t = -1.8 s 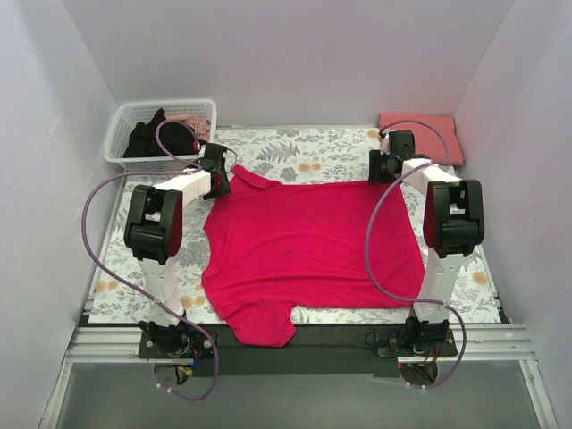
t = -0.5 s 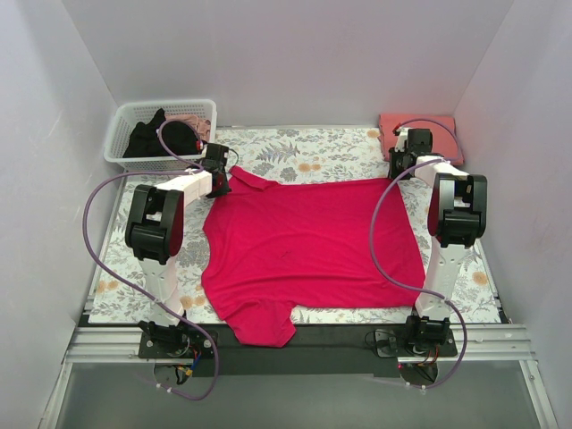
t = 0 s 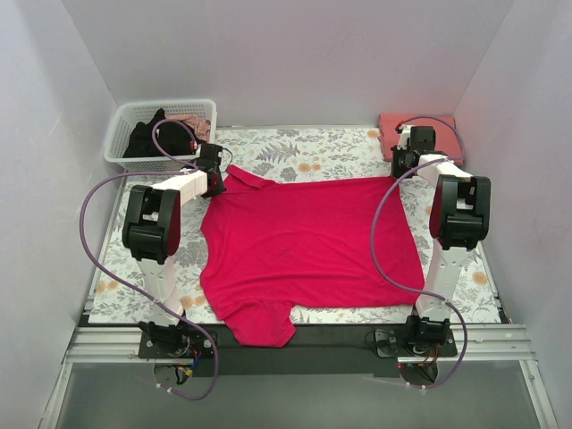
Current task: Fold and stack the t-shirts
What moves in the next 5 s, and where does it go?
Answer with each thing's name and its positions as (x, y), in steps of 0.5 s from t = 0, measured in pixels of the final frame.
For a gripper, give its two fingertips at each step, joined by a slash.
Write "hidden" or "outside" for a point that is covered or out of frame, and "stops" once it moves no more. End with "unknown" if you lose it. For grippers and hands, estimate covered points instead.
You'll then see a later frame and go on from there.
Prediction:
crimson t-shirt: (306, 248) (306, 247) (306, 248) (306, 253) (306, 261) stops
robot's left gripper: (212, 194)/(214, 194) (210, 196)/(212, 196) (206, 188)/(208, 187) (203, 194)/(205, 194) (203, 214)/(205, 213) (204, 222)/(206, 222) (206, 226)/(208, 226) (208, 227)/(209, 226) (200, 238)/(217, 231) (187, 228)/(212, 215) (182, 236)/(205, 222)
robot's right gripper: (393, 175)/(393, 175) (397, 167)/(397, 167) (401, 170)/(401, 170) (404, 180)/(404, 180) (405, 198)/(405, 198) (406, 206)/(406, 206) (404, 200)/(404, 200) (405, 199)/(405, 199) (397, 205)/(408, 208) (331, 194)/(344, 190) (264, 208)/(271, 201)

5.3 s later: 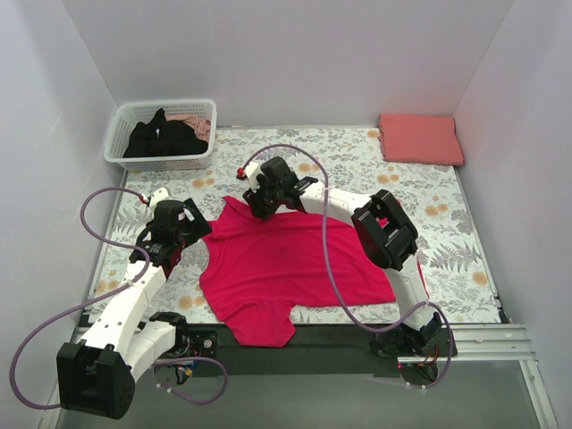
robot's left gripper: (181, 236)/(205, 222) (182, 237)/(206, 223) (183, 236)/(207, 223) (185, 236)/(208, 223) (185, 237)/(209, 223) (191, 235)/(214, 219) (207, 210)/(230, 196) (218, 211)/(238, 199) (223, 209)/(234, 202) (217, 212)/(232, 204) (222, 213)/(229, 210)
robot's right gripper: (253, 214)/(259, 206) (249, 219)/(255, 210) (253, 219)/(256, 214) (254, 216)/(255, 215) (252, 213)/(252, 213) (250, 223)/(250, 223) stops

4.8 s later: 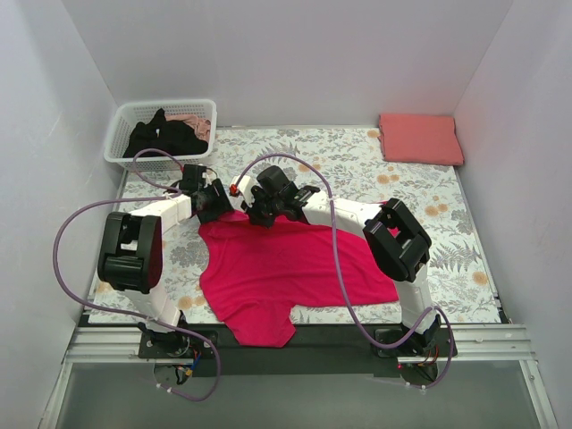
robot's left gripper: (218, 217)/(233, 210) (223, 206)/(227, 204) (219, 208)/(221, 207) (220, 236)/(222, 234) (224, 256)/(226, 255) (229, 272)/(231, 270) (230, 282)/(233, 279) (230, 282)/(235, 276) (216, 249)/(229, 237) (214, 224)/(223, 218) (207, 225)/(216, 219)
robot's right gripper: (250, 223)/(250, 223) (252, 225)/(252, 225) (255, 227)/(255, 227) (258, 239)/(258, 239) (261, 251)/(261, 251) (267, 256)/(267, 256) (274, 263)/(274, 262) (279, 271)/(281, 265) (304, 243)/(309, 236) (359, 190)/(370, 190) (378, 203)/(388, 205)

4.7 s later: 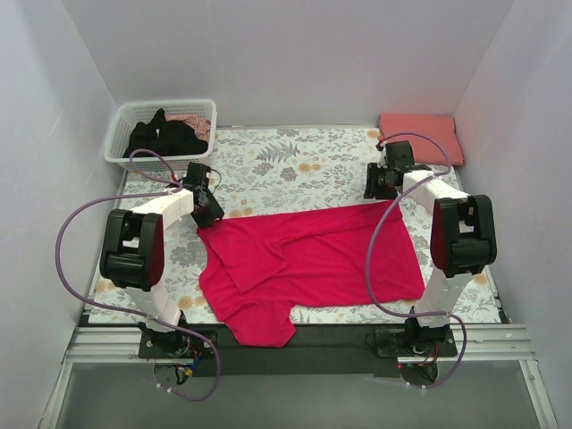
robot's left gripper: (211, 225)/(219, 219) (206, 225)/(215, 219) (205, 226)/(214, 220) (204, 226)/(214, 220) (202, 227)/(213, 220) stops
robot's right gripper: (365, 196)/(376, 197) (380, 205)/(389, 208) (384, 210)/(394, 212) (385, 223)/(394, 225) (370, 204)/(380, 205) (351, 215)/(361, 214) (351, 220)/(361, 219) (350, 223)/(361, 222) (358, 241)/(368, 239) (350, 207)/(360, 206) (331, 231)/(341, 229)

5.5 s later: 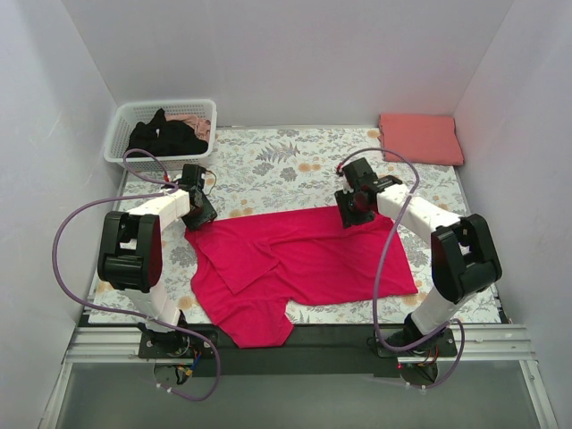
crimson t-shirt: (299, 265) (299, 265) (299, 265) (299, 265) (299, 265) (297, 252) (302, 229) stops
robot's left gripper: (198, 228)/(209, 221) (198, 228)/(209, 221) (198, 228)/(209, 221) (198, 213)/(215, 203) (199, 228)/(206, 221) (201, 215)/(207, 209) (209, 196)/(219, 186) (193, 187)/(209, 173) (200, 259)/(217, 246) (210, 272)/(221, 265) (209, 272)/(216, 267)
robot's right gripper: (345, 226)/(356, 224) (368, 221)/(379, 220) (376, 238)/(387, 237) (374, 216)/(385, 216) (362, 204)/(369, 204) (374, 192)/(380, 194) (379, 171)/(387, 175) (381, 177)/(392, 180) (374, 222)/(386, 224) (379, 231)/(391, 233) (387, 233)/(399, 234)

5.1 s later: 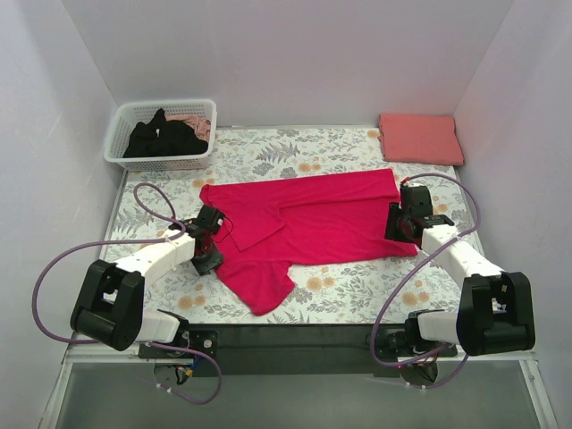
robot's left gripper: (209, 272)/(215, 268) (211, 269)/(213, 268) (209, 269)/(211, 268) (210, 269)/(212, 268) (210, 269)/(212, 268) (210, 269)/(212, 268) (210, 269)/(212, 268) (210, 269)/(212, 268) (211, 269)/(213, 268) (213, 270)/(215, 269) (212, 249)/(214, 248)
robot's right gripper: (389, 234)/(402, 236) (406, 247)/(416, 251) (412, 247)/(419, 250) (412, 251)/(424, 258) (413, 253)/(422, 259) (417, 249)/(423, 254) (414, 247)/(421, 252) (413, 249)/(420, 253) (416, 254)/(416, 254) (413, 258)/(413, 258) (412, 238)/(412, 238)

